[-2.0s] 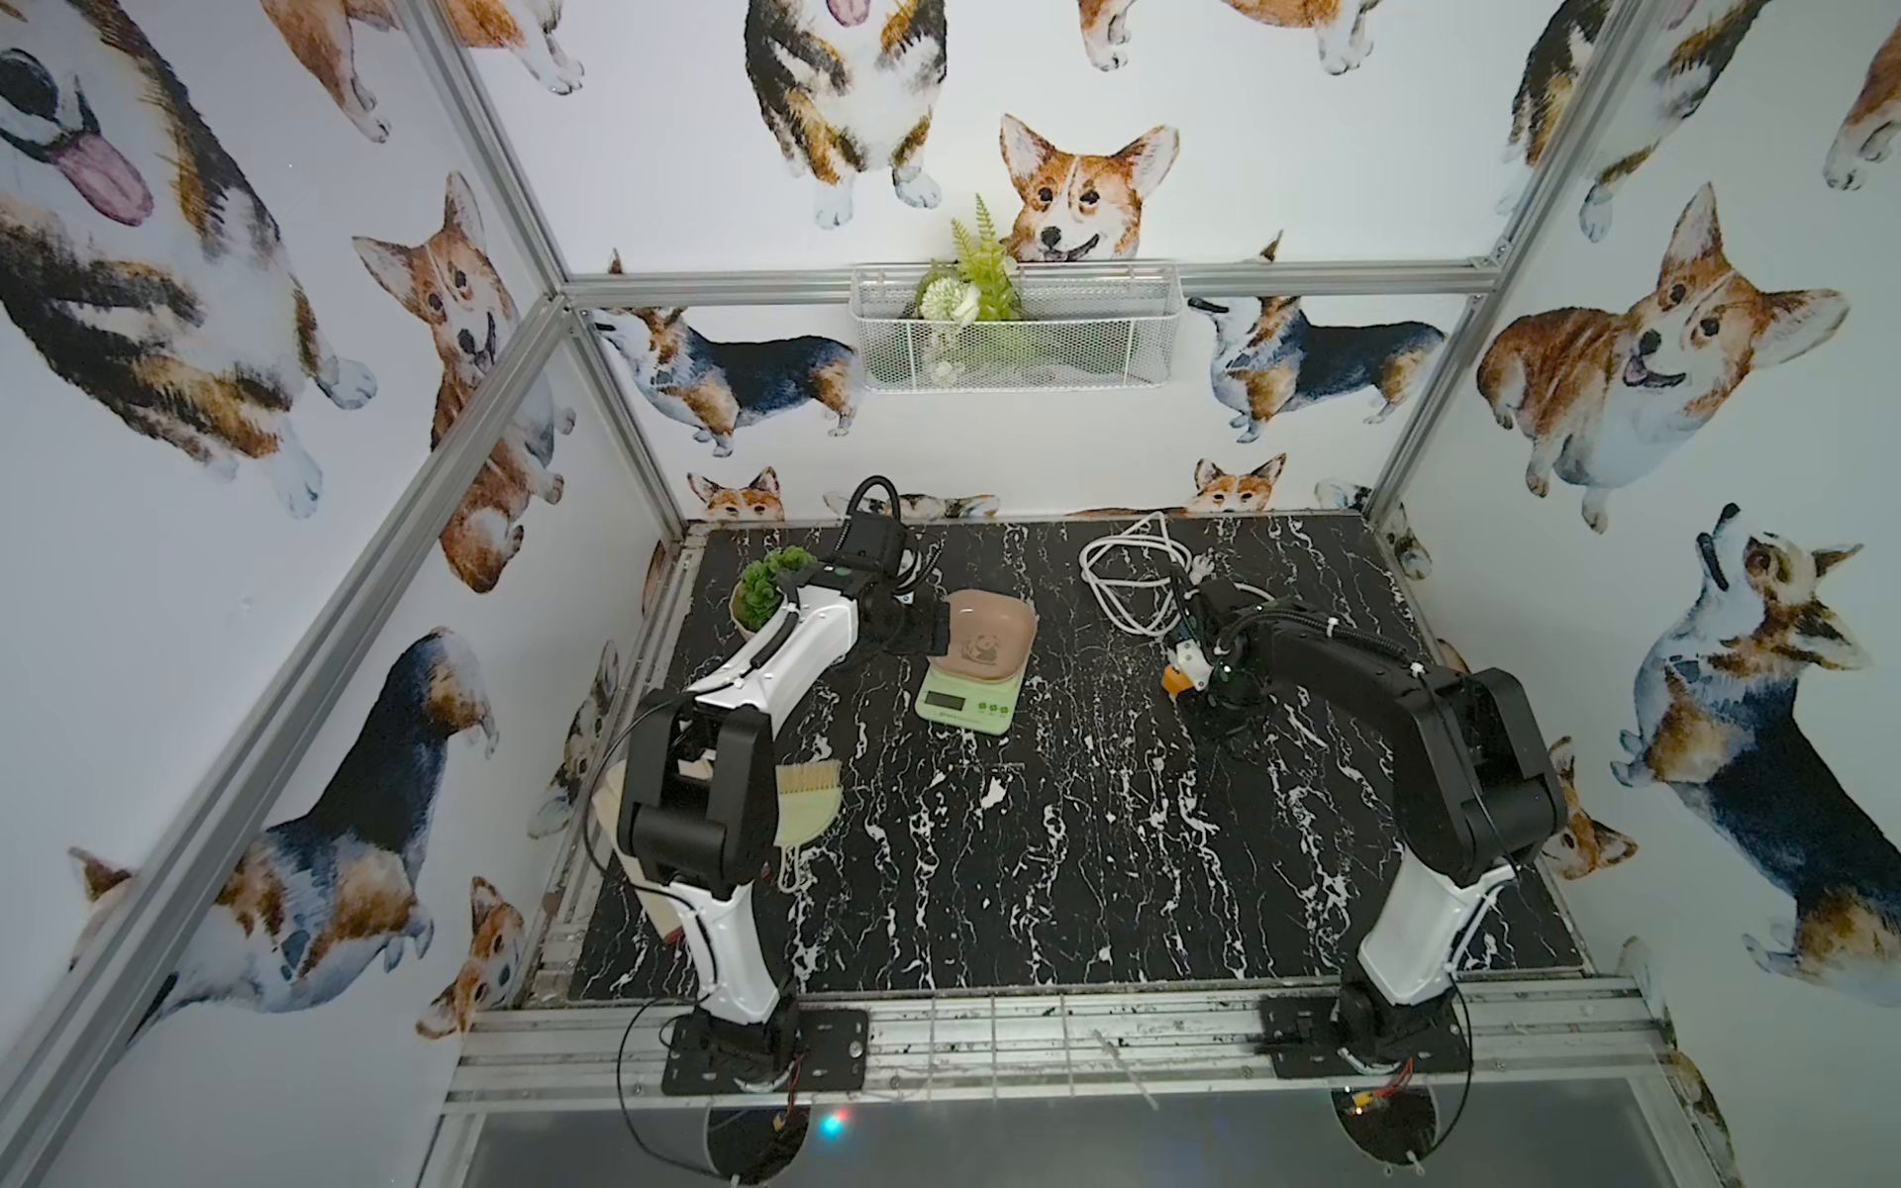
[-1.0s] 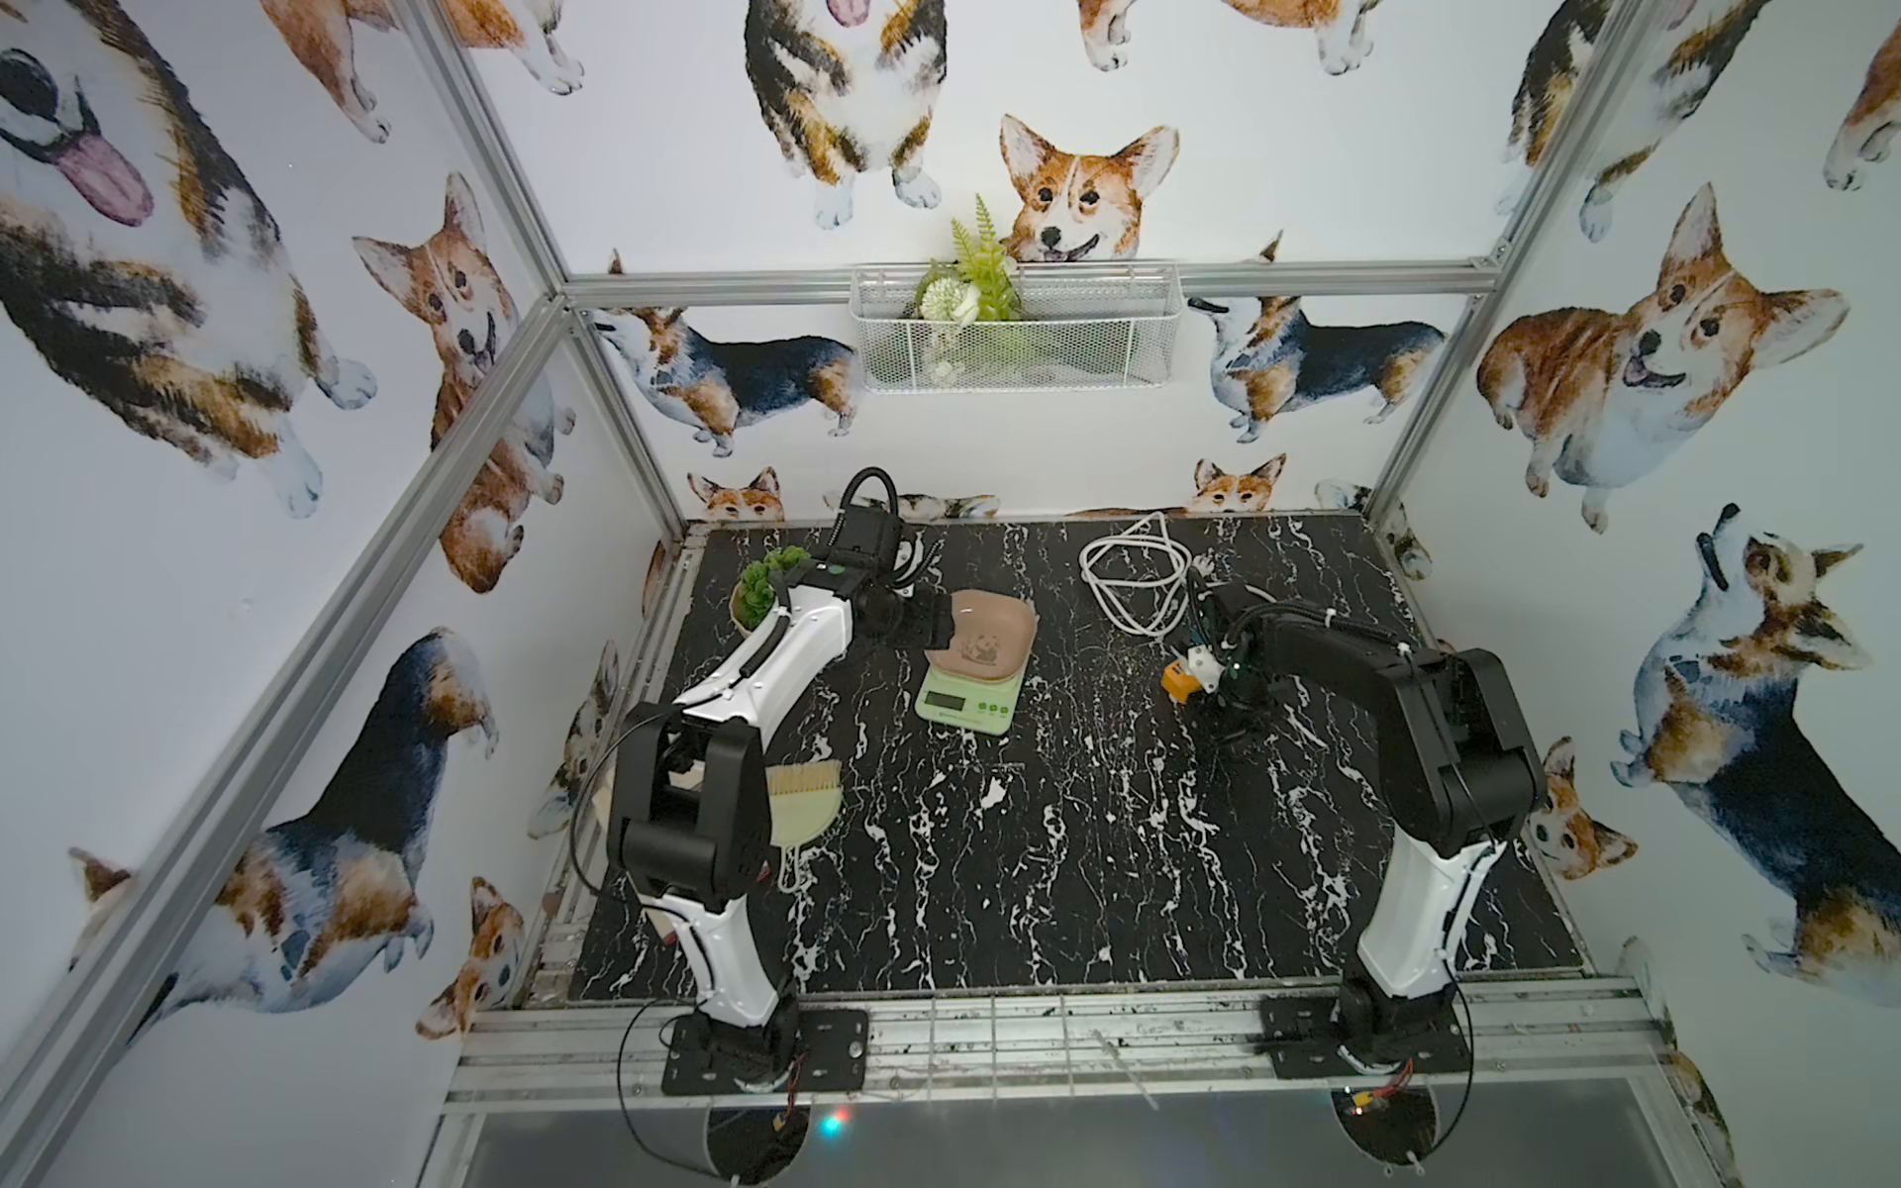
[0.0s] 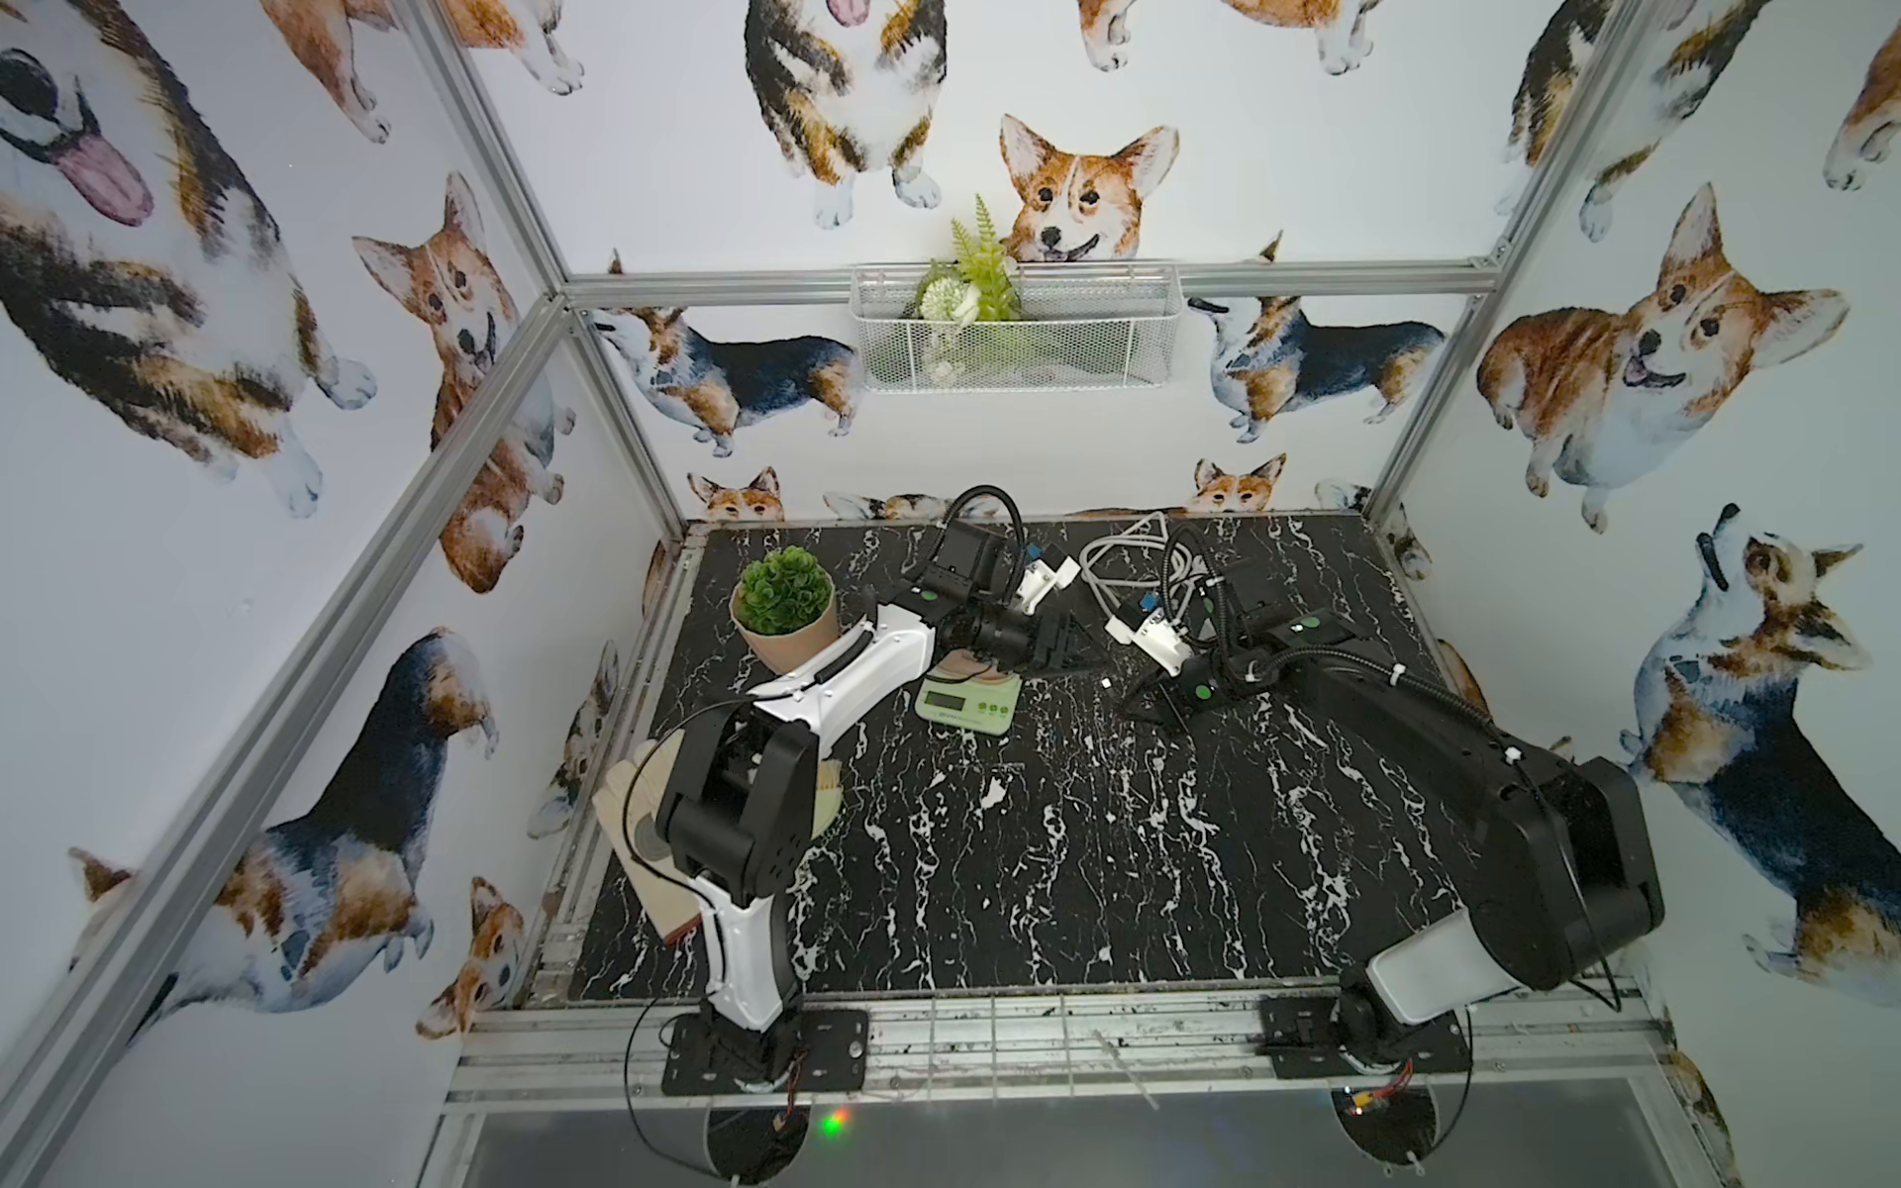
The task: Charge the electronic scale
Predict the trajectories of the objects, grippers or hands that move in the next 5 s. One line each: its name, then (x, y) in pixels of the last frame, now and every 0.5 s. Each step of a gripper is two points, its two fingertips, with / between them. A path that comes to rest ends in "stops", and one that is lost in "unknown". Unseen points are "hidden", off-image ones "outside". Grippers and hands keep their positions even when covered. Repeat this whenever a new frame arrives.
thin black charging cable: (1144, 689) (1141, 689) (1140, 692) (1138, 692) (1138, 692) (1141, 686) (1149, 663) (1158, 630) (1155, 622) stops
left gripper: (1096, 668)/(1108, 650) (1090, 677)/(1102, 659) (1084, 691)/(1094, 676) (1091, 695)/(1097, 686) (1093, 695)/(1098, 686) (1091, 689)/(1097, 680) (1096, 659)/(1099, 650) (1105, 615)/(1105, 606) stops
right gripper: (1123, 713)/(1117, 704) (1120, 719)/(1114, 710) (1119, 720)/(1112, 709) (1117, 723)/(1108, 707) (1119, 727)/(1108, 709) (1131, 718)/(1121, 698) (1143, 683)/(1139, 661) (1152, 633)/(1155, 609) (1142, 619)/(1145, 597) stops

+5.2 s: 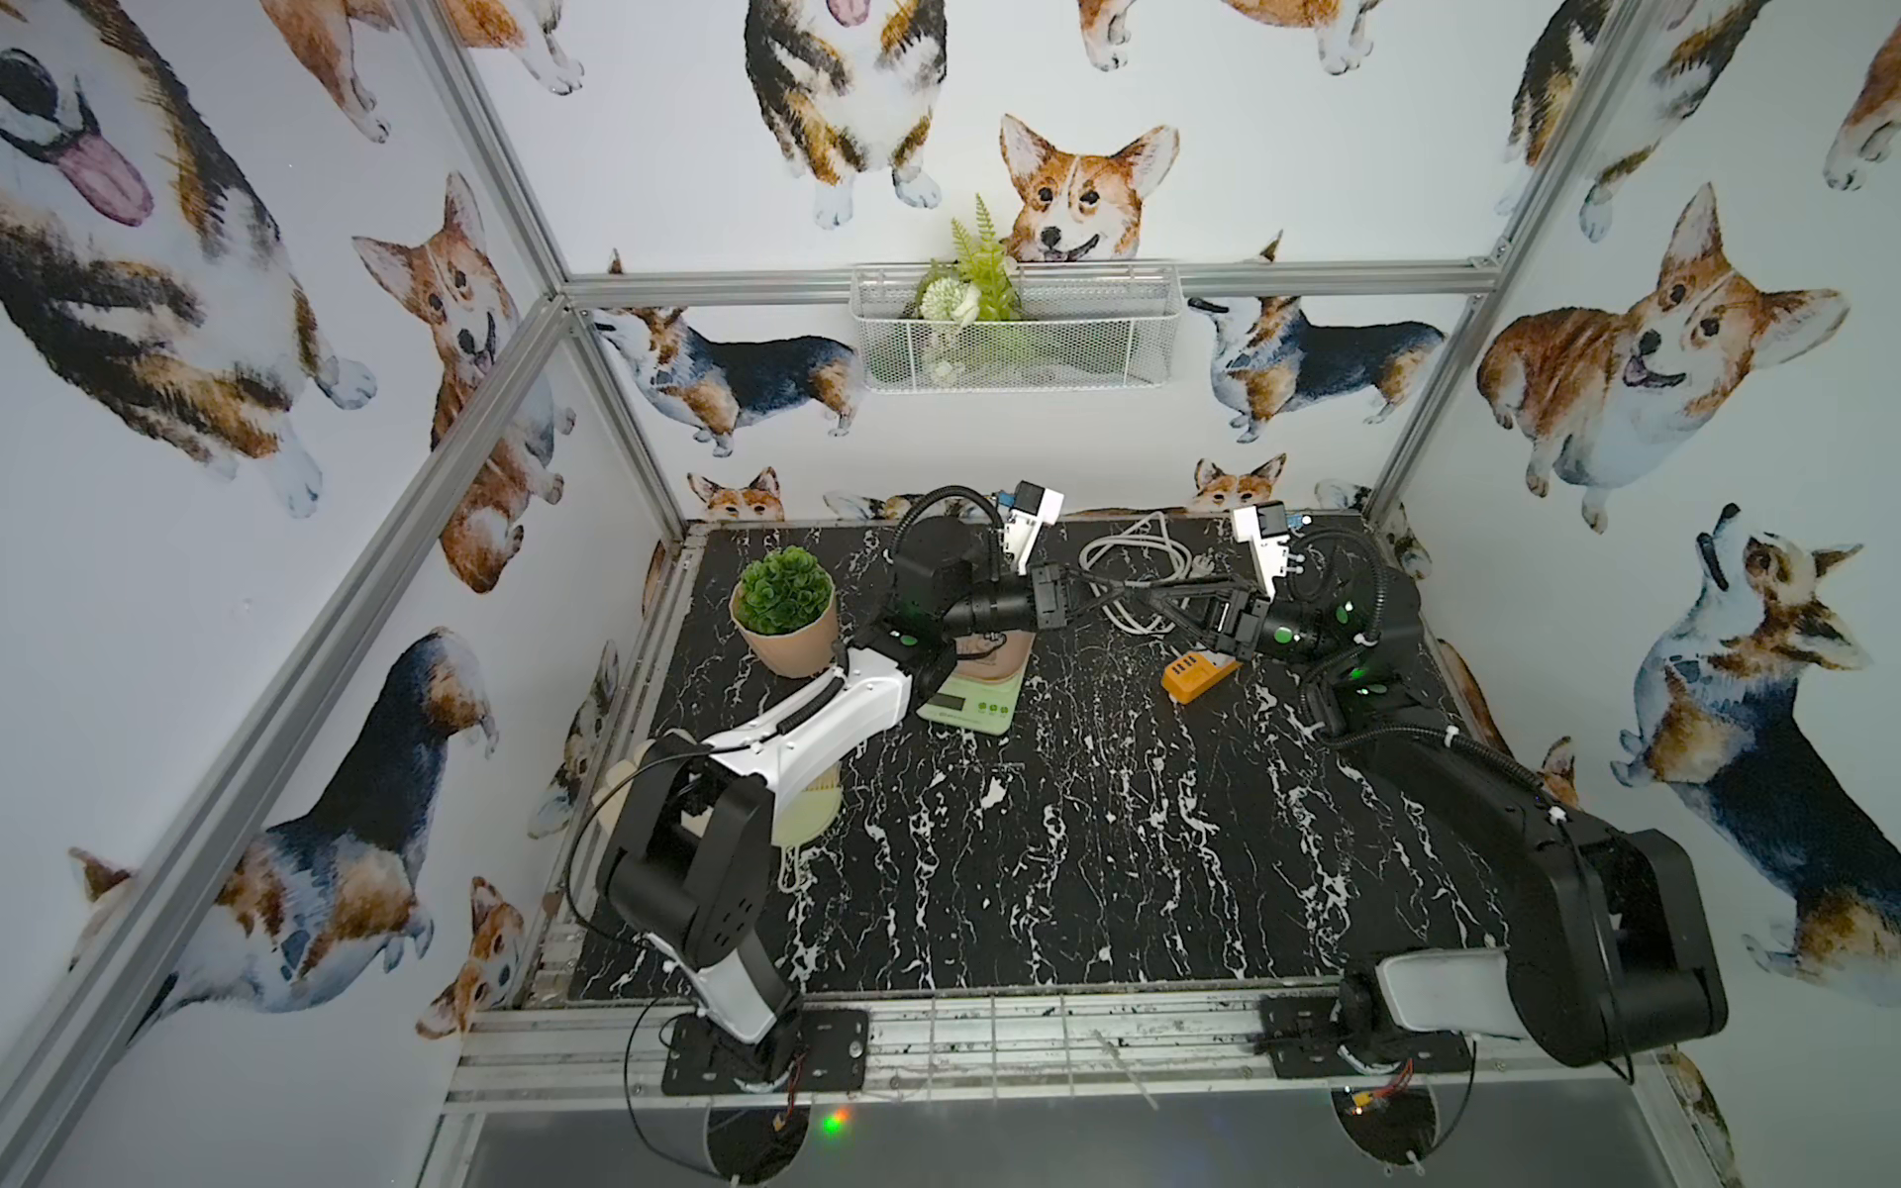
thin black charging cable: (1152, 615) (1152, 612) (1150, 610) (1149, 608) (1147, 606) (1150, 607) (1172, 626) (1201, 665) stops
left gripper: (1102, 603)/(1102, 594) (1099, 600)/(1099, 591) (1099, 600)/(1099, 591) (1098, 601)/(1098, 587) (1096, 603)/(1096, 580) (1088, 600)/(1088, 573) (1038, 606)/(1039, 579) (956, 636)/(960, 608) (938, 644)/(946, 617) stops
right gripper: (1146, 606)/(1150, 585) (1135, 609)/(1138, 588) (1126, 602)/(1129, 584) (1124, 596)/(1126, 581) (1125, 589)/(1126, 579) (1132, 590)/(1132, 581) (1151, 617)/(1151, 608) (1160, 672)/(1160, 663) stops

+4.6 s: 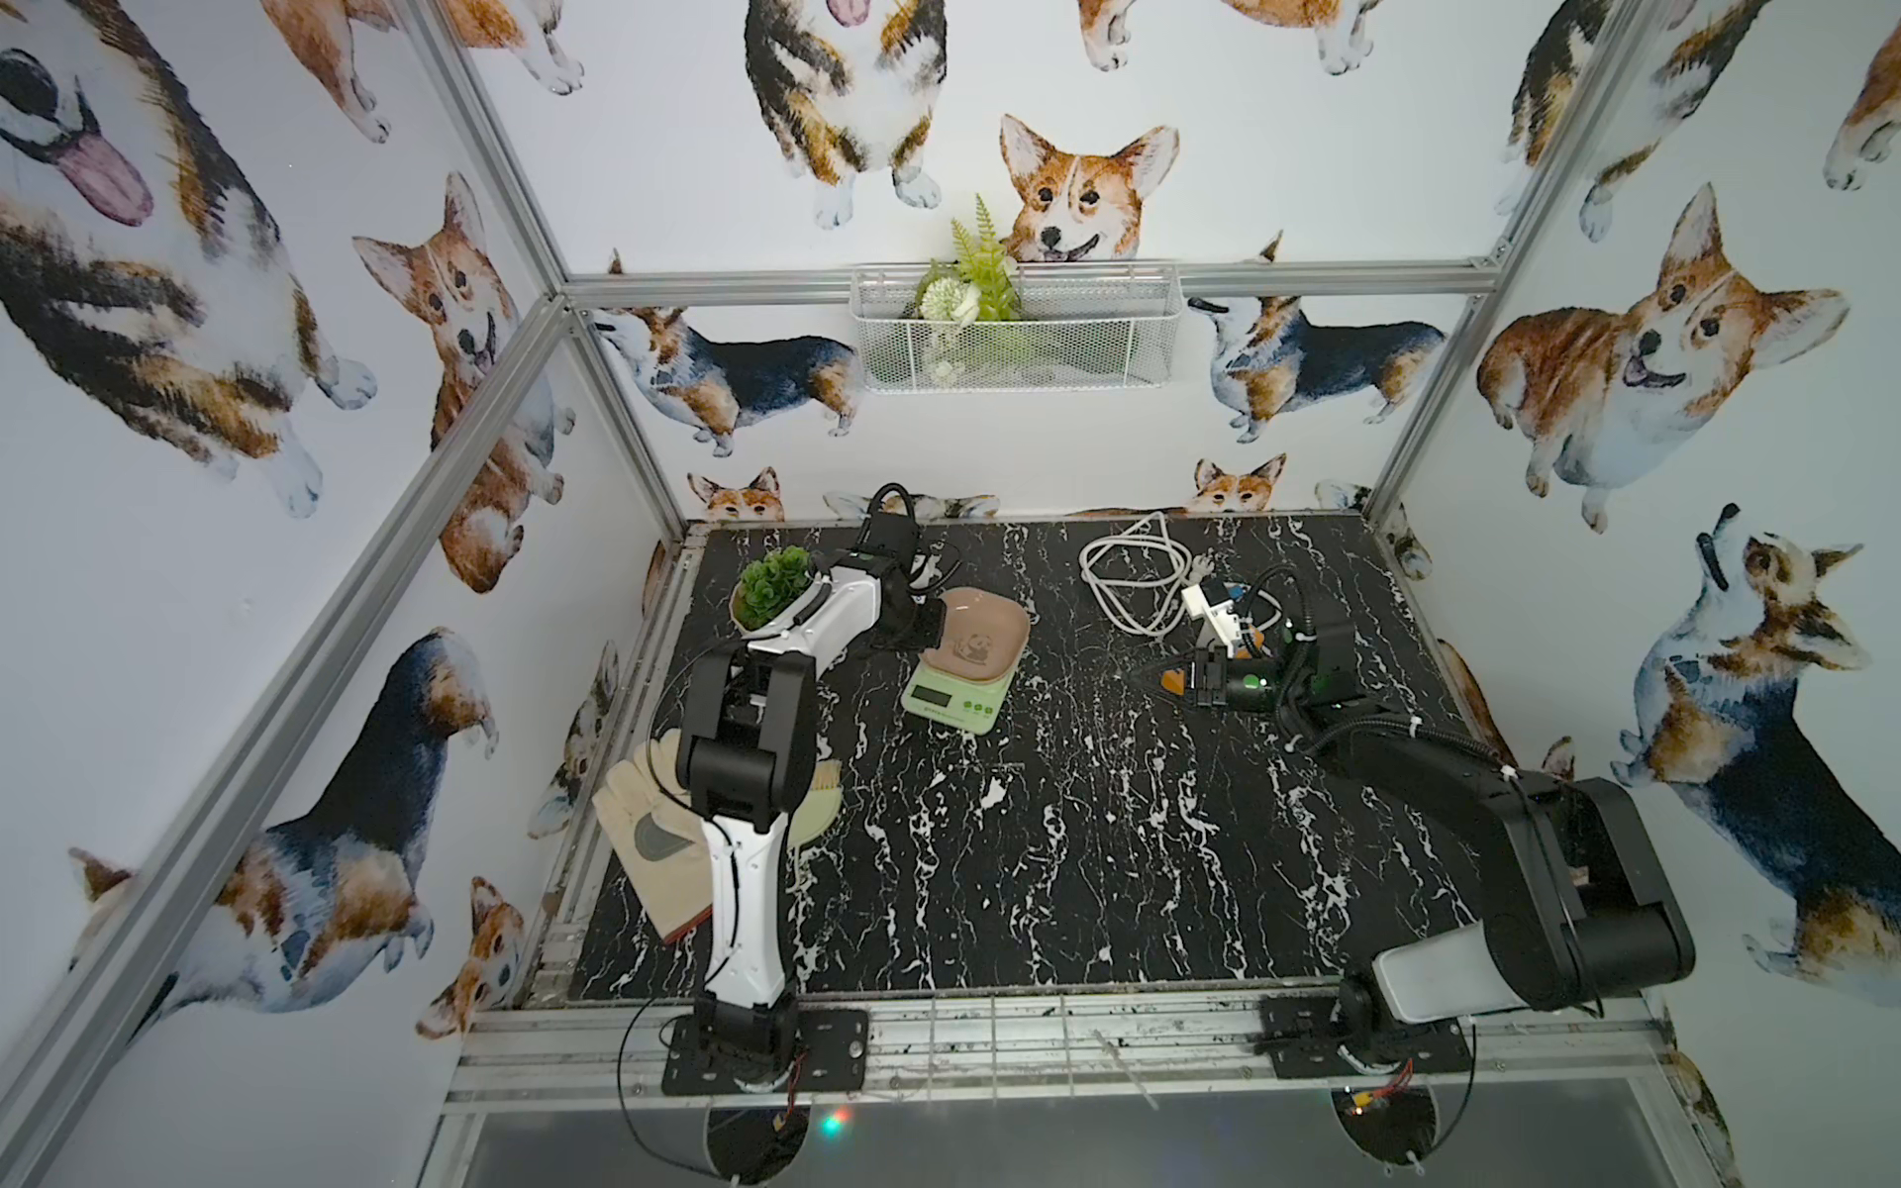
green electronic scale with pink tray: (968, 659) (980, 665) (1002, 633) (1016, 610) (1022, 605) stops
left gripper: (936, 636)/(942, 624) (942, 636)/(947, 624) (954, 625)/(958, 614) (963, 614)/(966, 603) (968, 609)/(972, 597) (971, 607)/(974, 595) (971, 606)/(974, 594) (973, 606)/(976, 594) stops

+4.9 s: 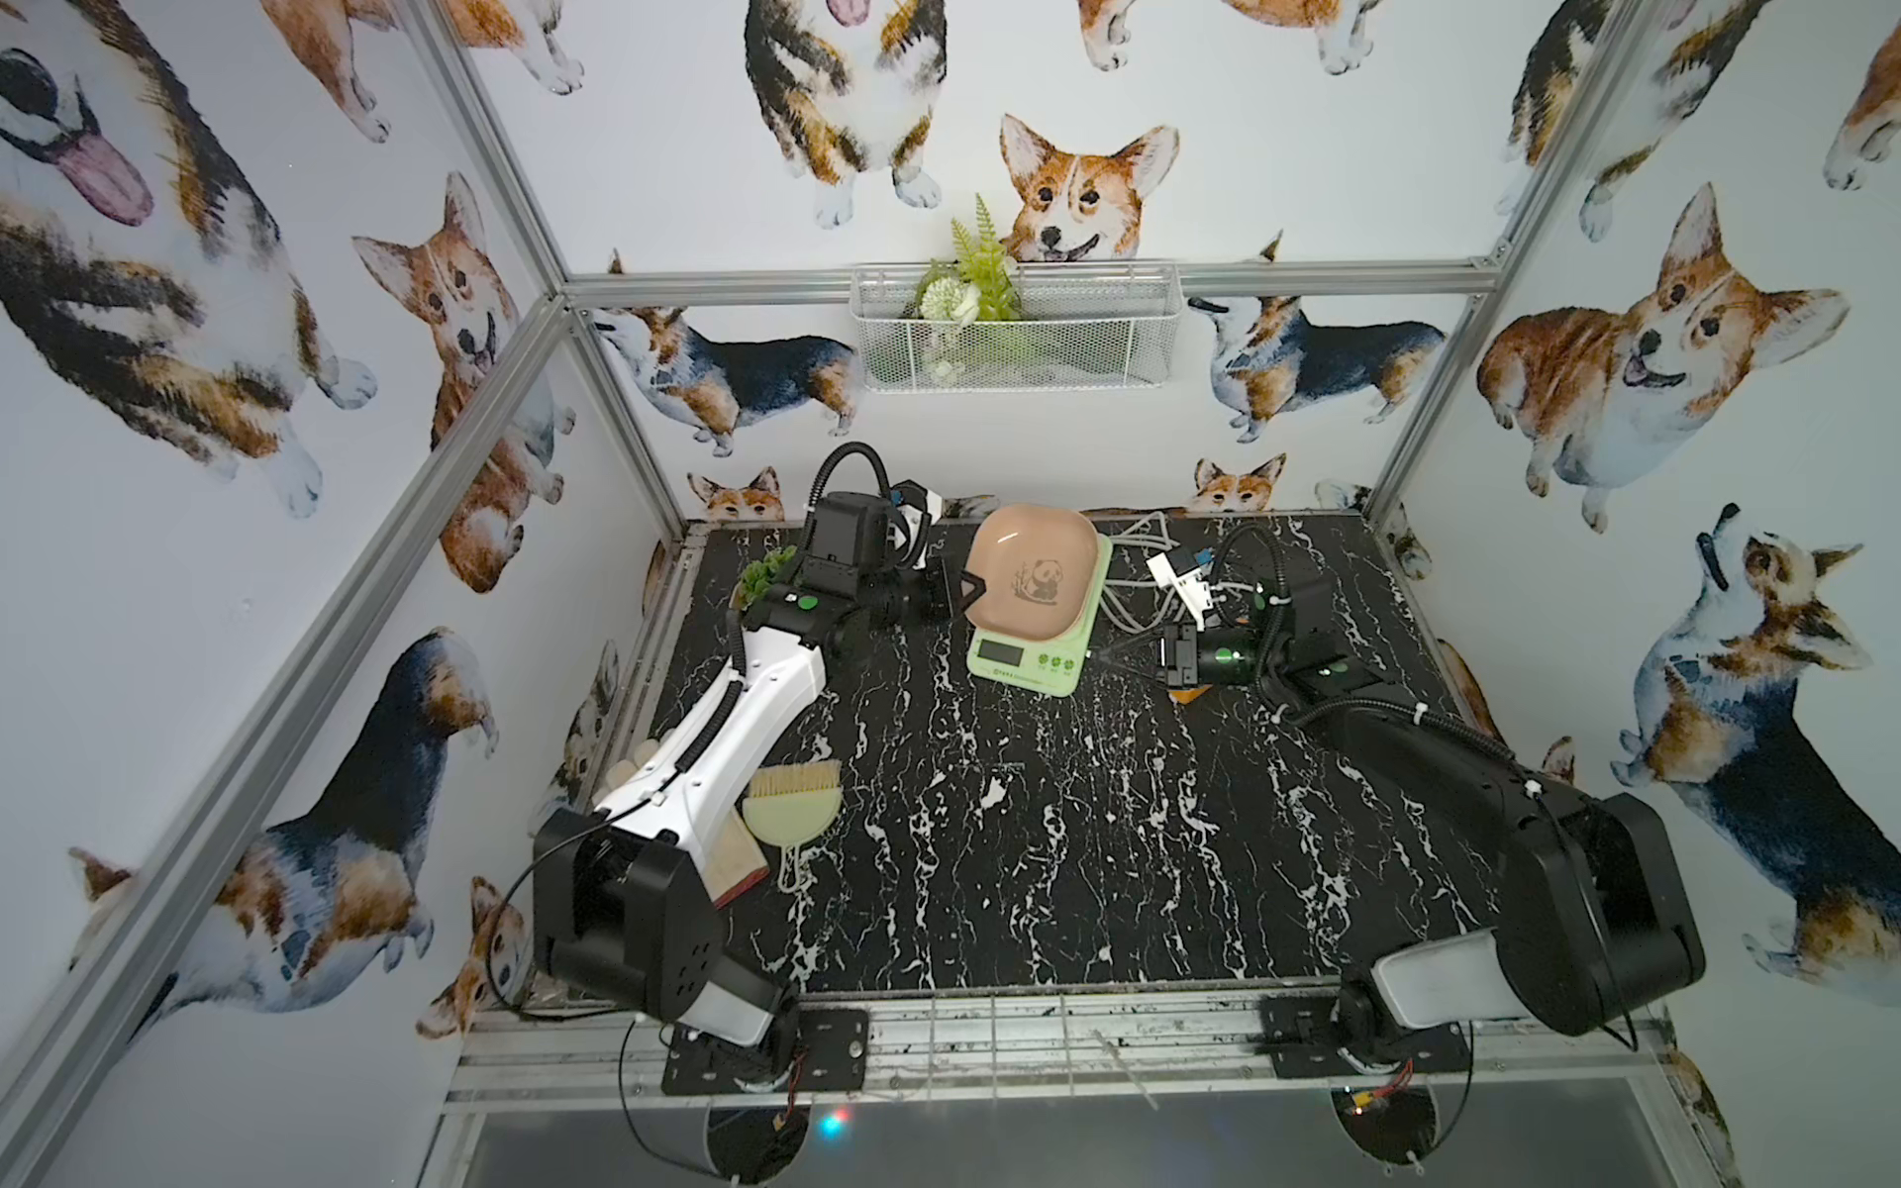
green electronic scale with pink tray: (1034, 597) (1041, 599) (1046, 602) (1049, 603) (1056, 604) (1059, 615) (1056, 632) (1046, 636) (1022, 639) (1010, 633) (1001, 630)
left gripper: (980, 594)/(983, 582) (986, 594)/(989, 582) (991, 594)/(994, 582) (994, 596)/(997, 584) (999, 600)/(1002, 588) (1004, 610)/(1007, 598) (1003, 623)/(1006, 611) (999, 625)/(1002, 614) (989, 624)/(995, 612) (977, 627)/(981, 608) (944, 627)/(952, 606)
right gripper: (1123, 662)/(1123, 653) (1123, 666)/(1123, 657) (1123, 668)/(1123, 659) (1123, 668)/(1123, 659) (1127, 665)/(1127, 656) (1139, 661)/(1139, 649) (1158, 657)/(1158, 638) (1173, 651)/(1173, 630) (1179, 647)/(1179, 627) (1181, 647)/(1181, 627) (1200, 654)/(1202, 631)

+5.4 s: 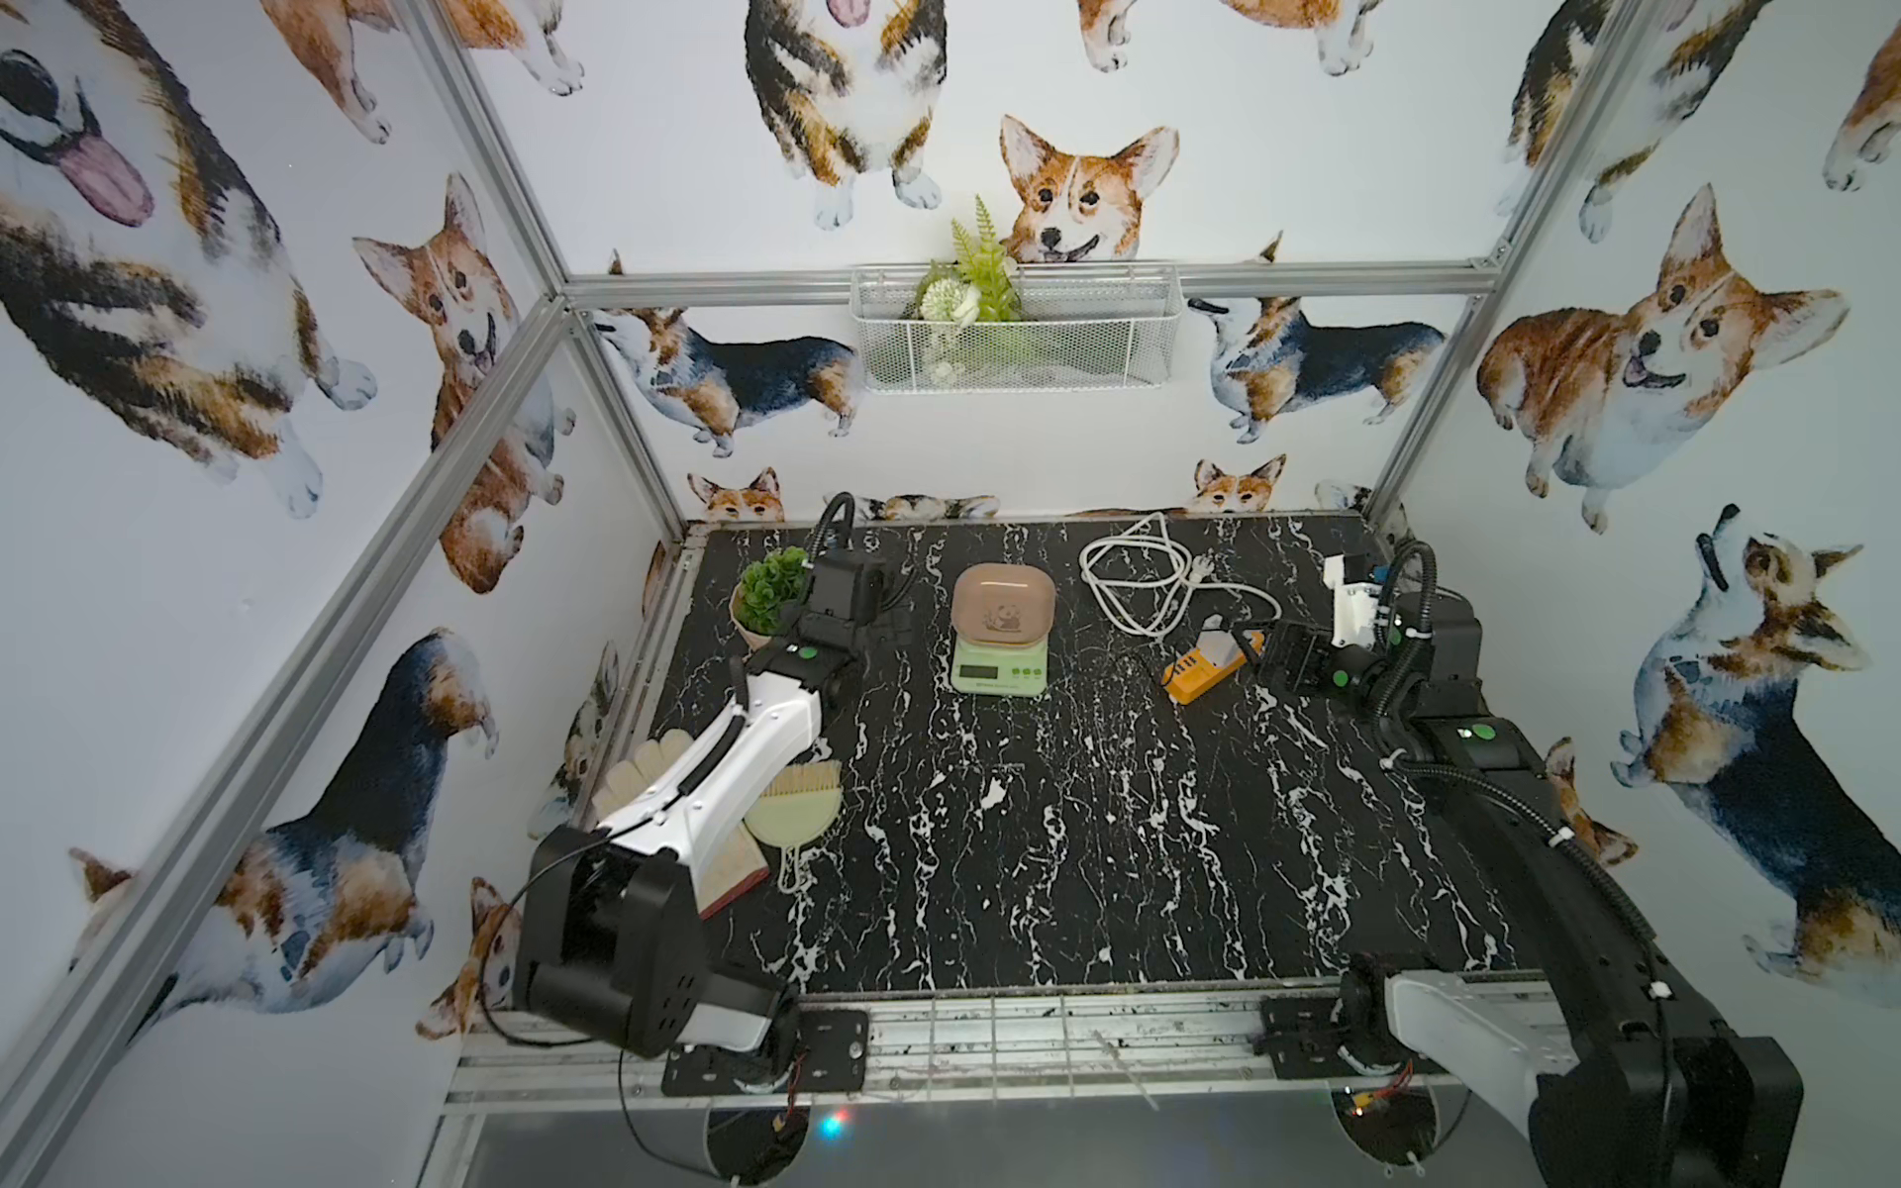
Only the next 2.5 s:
left gripper: (864, 618)/(888, 606) (761, 701)/(805, 701) (766, 721)/(827, 721) stops
right gripper: (1259, 674)/(1265, 644) (1293, 713)/(1302, 683) (1295, 710)/(1307, 681) (1289, 715)/(1301, 688) (1270, 725)/(1282, 696) (1250, 734)/(1262, 704)

